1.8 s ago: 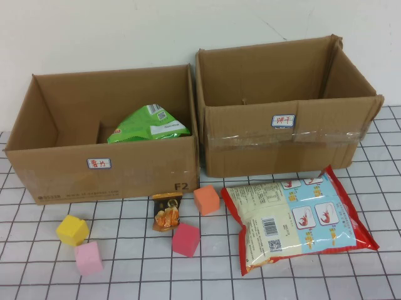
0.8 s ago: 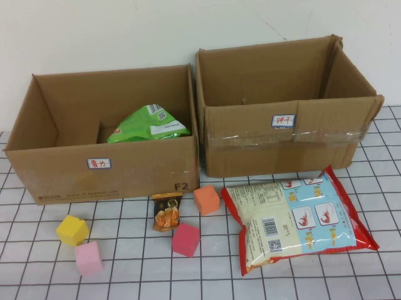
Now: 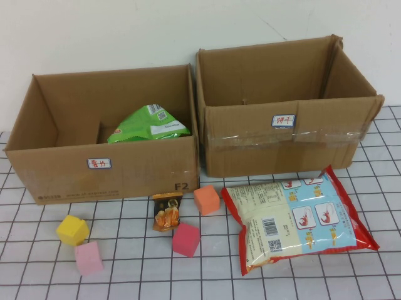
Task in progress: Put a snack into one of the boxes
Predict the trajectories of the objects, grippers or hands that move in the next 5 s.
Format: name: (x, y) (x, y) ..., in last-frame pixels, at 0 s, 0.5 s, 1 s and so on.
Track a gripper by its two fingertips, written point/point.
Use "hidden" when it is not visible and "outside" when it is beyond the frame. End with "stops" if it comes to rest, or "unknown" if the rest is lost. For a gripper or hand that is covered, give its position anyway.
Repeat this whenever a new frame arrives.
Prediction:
small black and orange snack packet: (167, 212) (167, 212) (167, 212) (167, 212) (167, 212) (167, 212) (169, 212) (196, 153) (246, 35) hidden hidden
red foam cube: (186, 239) (186, 239) (186, 239) (186, 239) (186, 239) (180, 244) (162, 266) (148, 288) stops
robot's left gripper: outside outside (1, 261)/(1, 261) (127, 207)/(127, 207) (140, 200)/(178, 204) (157, 215)/(193, 218) (169, 219)/(175, 220) (206, 191)/(213, 193) (247, 36)/(257, 37) (211, 58)/(241, 64) (193, 28)/(194, 28)

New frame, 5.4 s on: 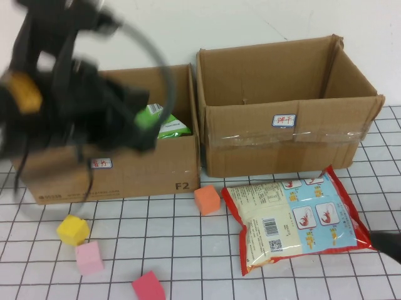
large red-edged shrimp chip bag: (296, 219) (286, 220) (268, 223) (255, 230) (242, 235) (228, 237) (201, 187) (128, 90) (90, 82) (91, 127) (91, 127)
orange foam cube: (207, 200) (207, 200) (199, 201) (192, 207) (186, 212) (184, 215) hidden (185, 216) stops
robot's left gripper: (147, 104)/(148, 105) (113, 178)/(114, 178) (108, 179)/(108, 179) (108, 182)/(108, 182) (108, 185)/(108, 185) (107, 189)/(107, 189) (23, 168)/(23, 168) outside outside outside outside
robot's right gripper: (376, 241)/outside (332, 223)/(356, 211) (314, 226)/(317, 224) (305, 219)/(318, 210) (277, 224)/(295, 209) (267, 223)/(270, 220) (263, 186)/(263, 183) (170, 48)/(173, 44) (110, 49)/(134, 36) (140, 72)/(141, 70) (273, 82)/(273, 82)

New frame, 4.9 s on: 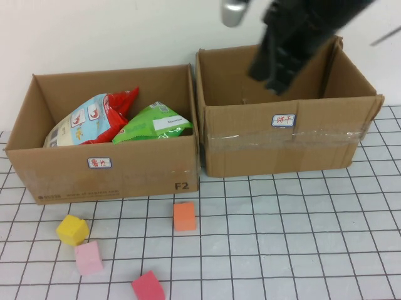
robot's right gripper: (252, 75)/(253, 75) (338, 134)/(338, 133) outside outside outside outside outside outside outside outside outside

